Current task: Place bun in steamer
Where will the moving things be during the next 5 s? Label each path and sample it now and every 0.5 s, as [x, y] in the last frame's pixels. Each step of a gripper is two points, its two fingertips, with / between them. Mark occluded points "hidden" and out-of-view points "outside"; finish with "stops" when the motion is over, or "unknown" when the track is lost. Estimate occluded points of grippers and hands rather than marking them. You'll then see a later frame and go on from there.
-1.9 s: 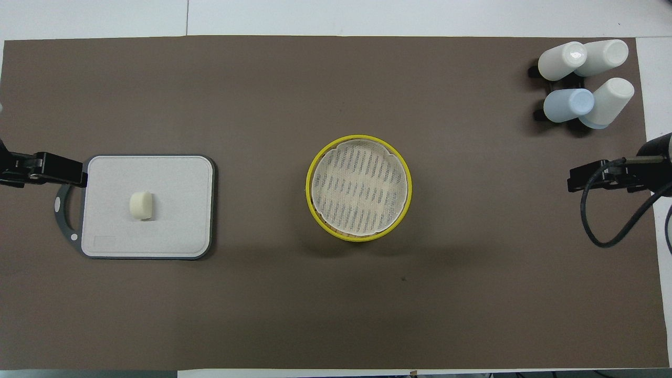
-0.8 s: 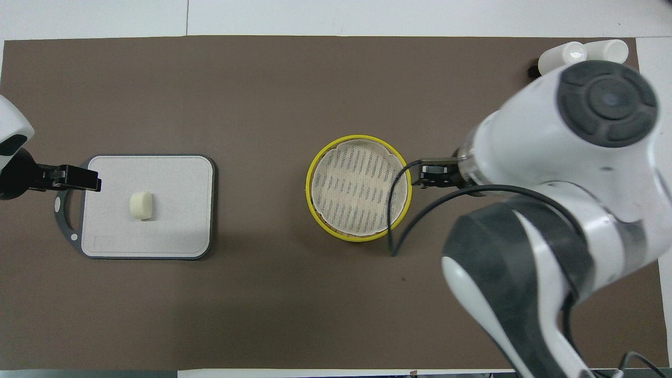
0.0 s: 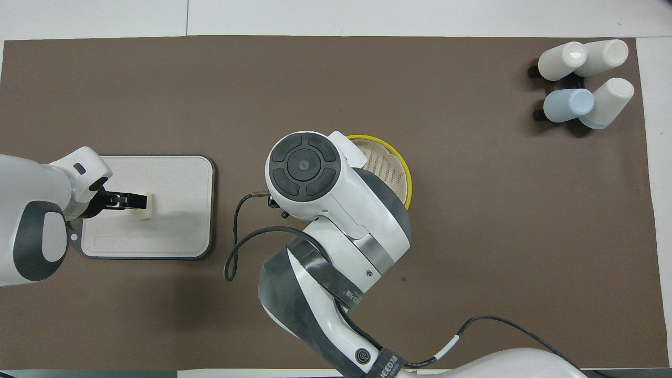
small white bun: [142, 205] [142, 205] [143, 205] [141, 202] [135, 197] [211, 167] hidden hidden hidden hidden [355, 192]
yellow-rimmed steamer lid: [359, 188] [359, 188] [359, 188] [360, 187] [363, 187] [488, 110] [525, 93] [524, 97] [523, 102] [524, 104] hidden
robot's left gripper: [141, 202]/[102, 202] [158, 206]/[121, 205] [157, 206]/[128, 205] [149, 204]/[136, 204] [142, 188]/[128, 188] [209, 161]/[193, 164] [339, 183]/[323, 184] [360, 193]/[346, 193] [369, 192]/[338, 192] [323, 182]/[280, 186] [212, 176]/[162, 185]
robot's right gripper: [333, 201]/[293, 202] [327, 199]/[290, 200] [329, 198]/[294, 200] [312, 193]/[306, 194] [330, 175]/[326, 175] [438, 123]/[434, 124] [484, 111]/[480, 113] [479, 115]/[475, 116] [479, 120]/[475, 121] [465, 124]/[461, 125] [399, 145]/[395, 145]

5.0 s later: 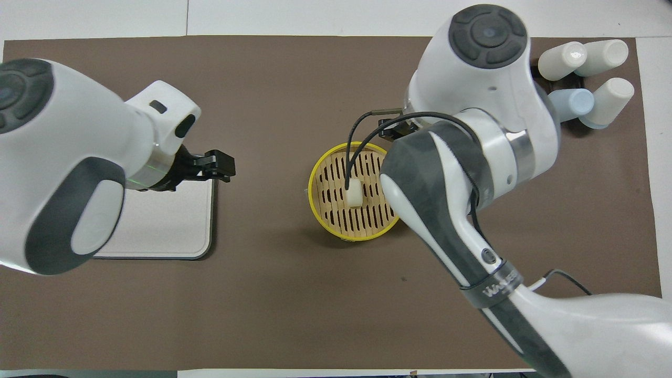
yellow-rimmed steamer lid: hidden hidden [397, 178] [369, 188] [364, 188] [362, 189] stops
robot's left gripper: [224, 175]/[175, 184] [101, 185]/[45, 189] [82, 191]/[25, 193] [74, 183]/[15, 186] [74, 175]/[17, 179] stops
robot's right gripper: [407, 142]/[403, 142] [355, 173]/[351, 173] [323, 186]/[319, 186] [316, 184]/[312, 184] [311, 187]/[308, 187] [311, 187]/[307, 187] [308, 186]/[305, 186] [308, 187]/[305, 187] [314, 188]/[301, 188] [360, 173]/[316, 175] [476, 133]/[426, 140]

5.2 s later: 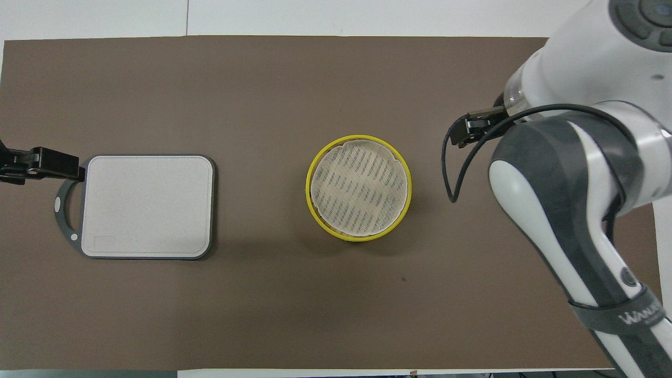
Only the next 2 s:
robot's right gripper: [510, 135]/[459, 142] [590, 155]/[532, 162] [639, 170]/[582, 175] [644, 172]/[586, 177] [643, 174]/[585, 179]

